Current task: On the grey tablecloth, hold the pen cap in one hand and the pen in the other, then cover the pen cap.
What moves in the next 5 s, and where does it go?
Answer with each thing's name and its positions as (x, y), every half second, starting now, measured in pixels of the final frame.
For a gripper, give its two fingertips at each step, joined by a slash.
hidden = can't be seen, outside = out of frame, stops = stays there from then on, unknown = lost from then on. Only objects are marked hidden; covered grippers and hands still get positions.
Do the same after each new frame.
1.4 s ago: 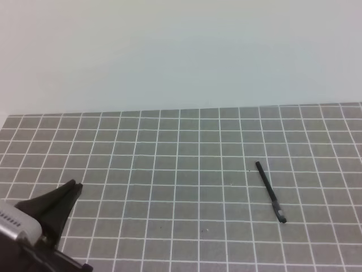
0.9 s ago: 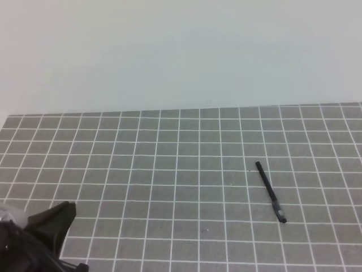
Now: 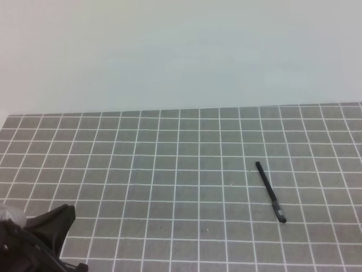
left black gripper: (66, 205)/(73, 207) (66, 205)/(73, 207) (66, 205)/(73, 207) (66, 205)/(73, 207) (66, 205)/(73, 207) (67, 206)/(75, 208) (30, 181)/(36, 182) (2, 163)/(6, 163) outside outside outside

